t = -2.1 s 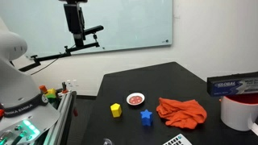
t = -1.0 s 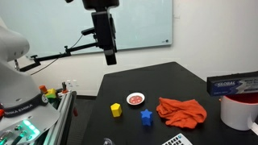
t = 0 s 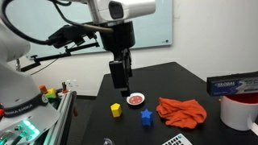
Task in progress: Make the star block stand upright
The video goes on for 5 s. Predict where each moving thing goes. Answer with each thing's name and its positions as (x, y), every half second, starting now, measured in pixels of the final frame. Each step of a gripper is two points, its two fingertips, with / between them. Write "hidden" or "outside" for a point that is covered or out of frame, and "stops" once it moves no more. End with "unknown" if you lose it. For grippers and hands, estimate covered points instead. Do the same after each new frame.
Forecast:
blue star block: (147, 118) (147, 118) (147, 118) (147, 118) (147, 118) (147, 118) (147, 118) (147, 119) (150, 122) (152, 122) (152, 122)
gripper: (126, 97)/(128, 79) (111, 93)/(113, 79) (120, 94)/(119, 81) (118, 101)/(117, 87) (126, 107)/(126, 91) (141, 123)/(139, 104) (144, 131)/(141, 111) (144, 130)/(141, 112) (142, 128)/(142, 121) (142, 124)/(142, 123) (147, 107)/(145, 95)

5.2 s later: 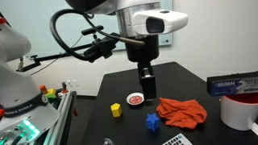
blue star block: (152, 122) (152, 122) (152, 122) (152, 122) (153, 122) (158, 121) (167, 114) (164, 116) (157, 121) (153, 124) (155, 124)
gripper: (150, 106)/(146, 90) (149, 130)/(145, 108) (154, 136)/(149, 113) (155, 135)/(150, 114) (155, 133)/(153, 123) (164, 131)/(159, 121) (172, 121)/(167, 113) (167, 126)/(163, 118) (156, 135)/(156, 126) (156, 133)/(156, 124) (156, 131)/(157, 123)

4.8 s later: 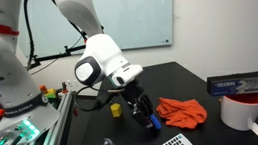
blue star block: (154, 122) (157, 126) (158, 127) (158, 127) (158, 127) (158, 127) (159, 127) (159, 127) (160, 126) (160, 126) (155, 126)
gripper: (156, 131)/(156, 123) (155, 133)/(157, 120) (151, 137)/(154, 120) (157, 135)/(161, 115) (158, 126)/(161, 106) (152, 131)/(157, 111) (155, 130)/(158, 111) (159, 136)/(161, 115) (162, 130)/(162, 119) (170, 130)/(169, 118) (158, 128)/(157, 119)

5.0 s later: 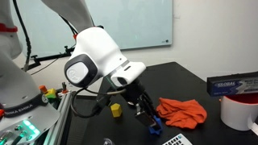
blue star block: (155, 126) (154, 120) (160, 113) (162, 108) (161, 109) (161, 109) (157, 113) (153, 119) (170, 115) (182, 110) (179, 106)
gripper: (158, 128)/(157, 119) (158, 120)/(155, 113) (163, 115)/(159, 108) (170, 106)/(164, 100) (166, 110)/(161, 103) (164, 111)/(160, 104) (161, 111)/(157, 105) (158, 119)/(153, 113) (181, 115)/(170, 111) (192, 104)/(179, 103) (187, 102)/(175, 103)

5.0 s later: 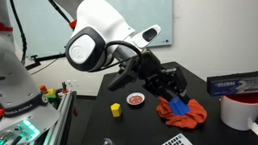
blue star block: (179, 106) (180, 107) (185, 116) (189, 125) (194, 133) (186, 116) (171, 111) (163, 115) (158, 123) (155, 132) (154, 134)
white remote control: (176, 143) (176, 143) (178, 143) (180, 143) (183, 143) (180, 141) stops
gripper: (187, 102)/(175, 103) (190, 101)/(176, 103) (192, 121)/(178, 122) (201, 130)/(187, 132) (202, 126)/(188, 129) (193, 110)/(182, 113) (178, 104)/(169, 108) (167, 108)/(159, 112) (164, 118)/(155, 122) (162, 127)/(153, 130) (162, 128)/(153, 131)

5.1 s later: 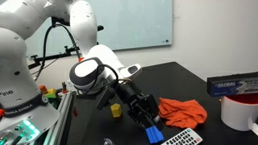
gripper: (162, 128)/(153, 131) (162, 128)/(153, 131) (161, 131)/(151, 134) (162, 130)/(149, 134) (162, 130)/(149, 134) (173, 124)/(155, 129) (183, 121)/(161, 124) (187, 115)/(163, 110) (177, 104)/(158, 95) (174, 99)/(156, 90) (144, 102)/(137, 90)

